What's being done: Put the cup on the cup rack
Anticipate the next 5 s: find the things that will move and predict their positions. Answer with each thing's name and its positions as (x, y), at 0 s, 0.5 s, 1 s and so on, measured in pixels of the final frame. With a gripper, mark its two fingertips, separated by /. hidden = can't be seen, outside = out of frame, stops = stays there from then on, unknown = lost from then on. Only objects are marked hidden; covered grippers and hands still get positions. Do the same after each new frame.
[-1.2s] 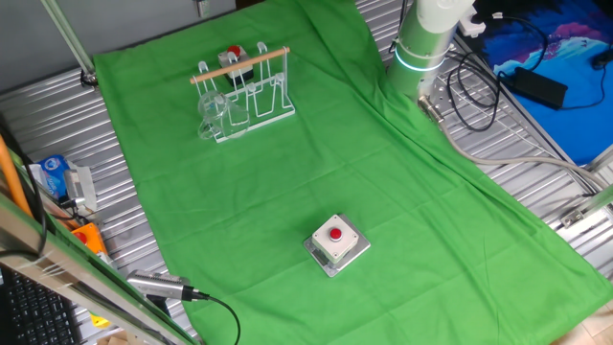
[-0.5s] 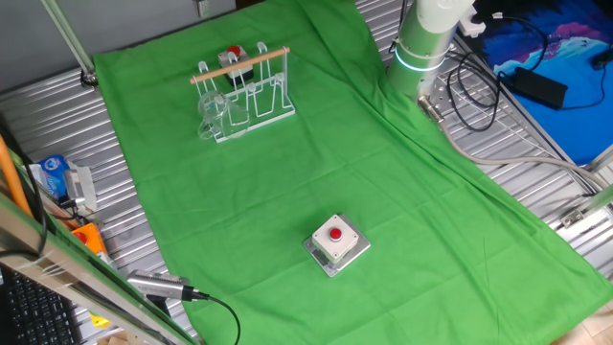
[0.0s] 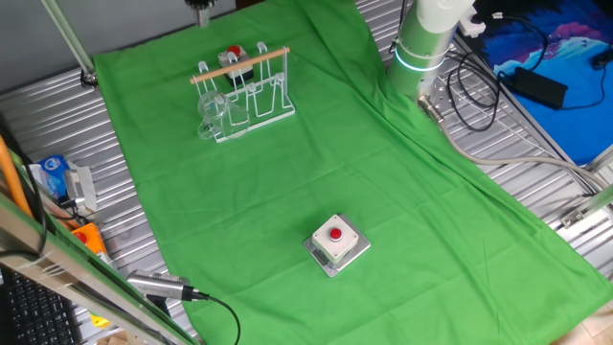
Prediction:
gripper: (204, 26)/(204, 26) (204, 46)/(204, 46) (206, 51)/(206, 51) (206, 51)/(206, 51) (206, 51)/(206, 51) (205, 52)/(205, 52) (194, 85)/(194, 85) (193, 128)/(193, 128) (193, 134)/(193, 134) stops

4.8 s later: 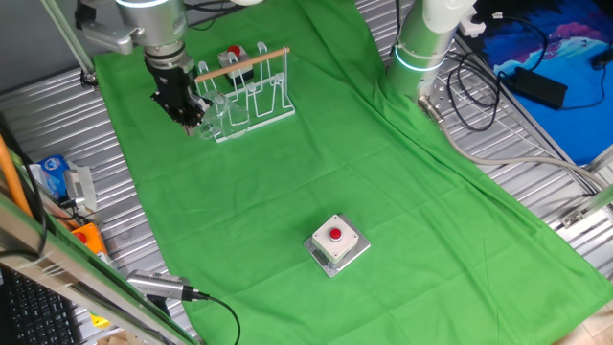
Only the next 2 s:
gripper: (194, 133)/(194, 133) (193, 134)/(193, 134) (180, 156)/(180, 156) (159, 163)/(159, 163) (151, 155)/(151, 155)

